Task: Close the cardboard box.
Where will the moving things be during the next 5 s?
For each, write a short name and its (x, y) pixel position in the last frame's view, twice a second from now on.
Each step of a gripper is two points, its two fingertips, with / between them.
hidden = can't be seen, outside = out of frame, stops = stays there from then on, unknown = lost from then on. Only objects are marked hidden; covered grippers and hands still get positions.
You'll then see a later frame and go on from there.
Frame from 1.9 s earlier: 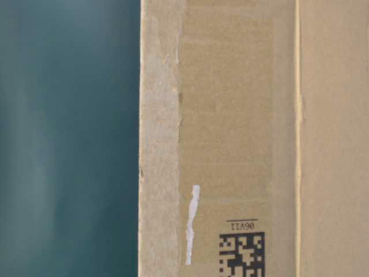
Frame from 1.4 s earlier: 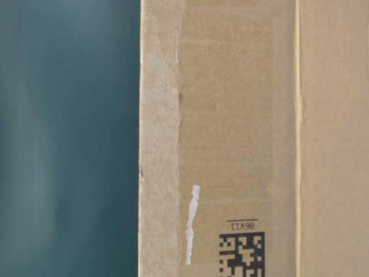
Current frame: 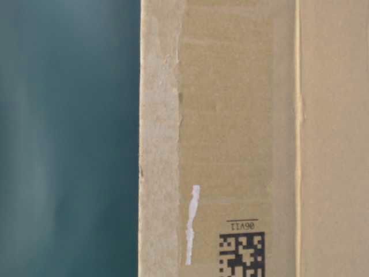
cardboard box: (254, 138) (254, 138) (254, 138) (254, 138) (254, 138) (254, 138) (254, 138) (254, 138) (254, 138) (259, 138) (282, 138)
right gripper: outside outside outside outside outside outside outside (143, 14)/(148, 10) outside (195, 5)/(203, 3) (231, 21)/(239, 18)

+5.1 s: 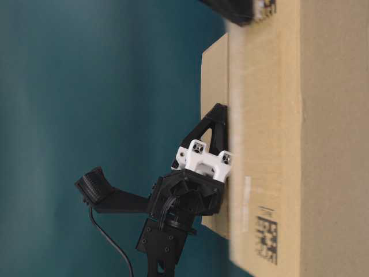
cardboard box: (288, 138) (287, 138) (283, 138) (280, 138) (278, 138) (275, 138) (269, 138) (280, 138) (290, 138) (299, 138) (299, 138)
left gripper: (222, 104)/(226, 107) (227, 108)/(232, 111) (210, 123)/(214, 126) (193, 137)/(195, 141) (180, 148)/(181, 151) (175, 147)/(176, 150) (167, 157)/(169, 162) (190, 171)/(192, 176) (213, 185)/(216, 190) (233, 197)/(237, 201) (234, 199)/(240, 205)
right gripper: (242, 25)/(250, 23) (258, 35)/(266, 31) (257, 36)/(265, 32) (256, 37)/(265, 32) (256, 38)/(265, 33) (256, 38)/(264, 33) (253, 39)/(262, 35) (244, 44)/(253, 40) (236, 49)/(244, 45) (231, 55)/(239, 52) (239, 63)/(246, 59)

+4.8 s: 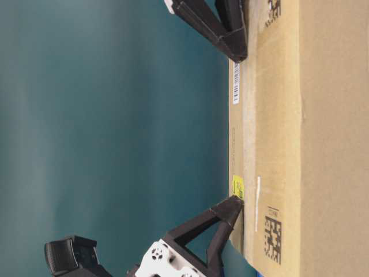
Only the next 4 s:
left gripper: (238, 196)/(242, 201) (229, 203)/(236, 209) (223, 185)/(231, 190) (234, 185)/(241, 189) (242, 185)/(250, 189) stops

